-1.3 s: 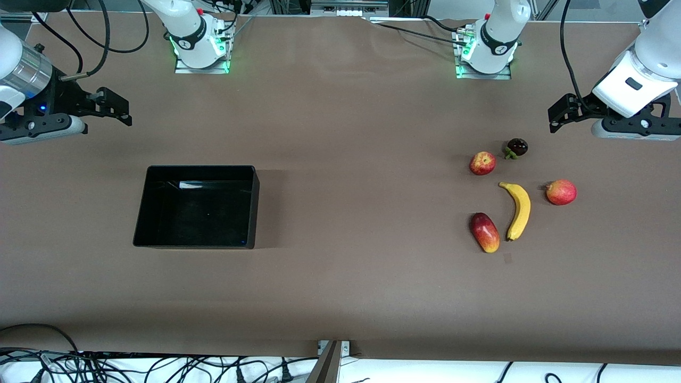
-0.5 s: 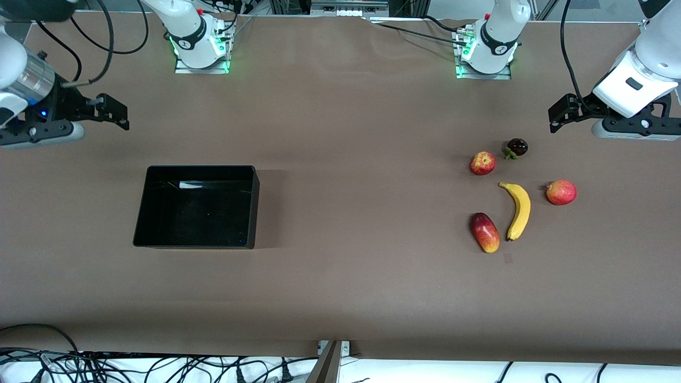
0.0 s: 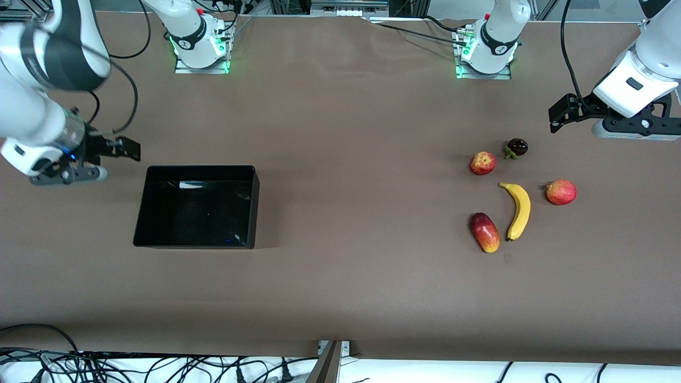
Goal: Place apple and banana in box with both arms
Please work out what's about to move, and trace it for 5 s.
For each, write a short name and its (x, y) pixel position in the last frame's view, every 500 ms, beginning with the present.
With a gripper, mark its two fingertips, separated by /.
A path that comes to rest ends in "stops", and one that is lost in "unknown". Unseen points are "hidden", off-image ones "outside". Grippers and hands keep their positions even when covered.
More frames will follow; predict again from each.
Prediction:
black box: (197, 207) (197, 207) (197, 207) (202, 207) (222, 207) (242, 207) (298, 202) (382, 194) (407, 196) stops
robot's left gripper: (553, 130)/(597, 132) (553, 130)/(597, 132) (553, 130)/(597, 132) (553, 129)/(597, 131) (553, 129)/(597, 131) (553, 129)/(597, 131) (553, 129)/(597, 131) (553, 129)/(597, 131) (548, 128)/(590, 129) (520, 149)/(556, 152) (496, 154)/(527, 164)
robot's right gripper: (100, 161)/(137, 157) (123, 190)/(155, 188) (128, 197)/(158, 197) (142, 195)/(156, 195) (147, 195)/(149, 195) (162, 203)/(163, 203) (243, 197)/(244, 197) (329, 182)/(330, 182) (354, 180)/(355, 180) (354, 179)/(355, 179) (346, 182)/(363, 182)

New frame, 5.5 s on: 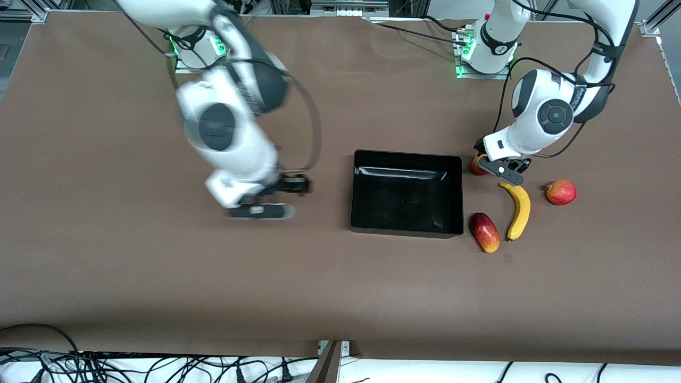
red-yellow apple: (483, 163) (482, 163) (481, 165) hidden hidden hidden hidden hidden (432, 177) stops
robot's left gripper: (480, 155)/(505, 169) (472, 154)/(496, 168) (475, 159)/(491, 168) (492, 157)/(511, 169) (443, 157)/(464, 163) (426, 173)/(446, 177) (420, 174)/(439, 178) (416, 175)/(443, 180) (461, 186)/(495, 190) (513, 209)/(544, 220) (514, 213)/(534, 222)
robot's right gripper: (267, 192)/(302, 193) (160, 166)/(200, 165) (111, 137)/(150, 134) (92, 141)/(130, 138) (90, 141)/(129, 139) (85, 141)/(125, 139) (79, 145)/(120, 144) stops

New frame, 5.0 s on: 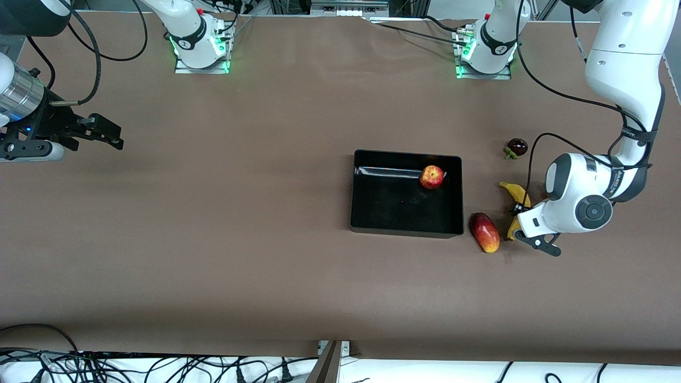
yellow banana: (518, 210) (518, 209) (530, 199) (450, 185) (404, 179) (396, 183) (389, 186) stops
robot's left gripper: (514, 213)/(534, 222) (516, 213)/(525, 218) (528, 204)/(539, 209) (452, 183)/(464, 186) (398, 185)/(408, 188) (385, 187)/(395, 190) (384, 188)/(401, 193) (416, 191)/(449, 196) (495, 175)/(537, 175) (562, 156)/(605, 155) (564, 141)/(607, 140)

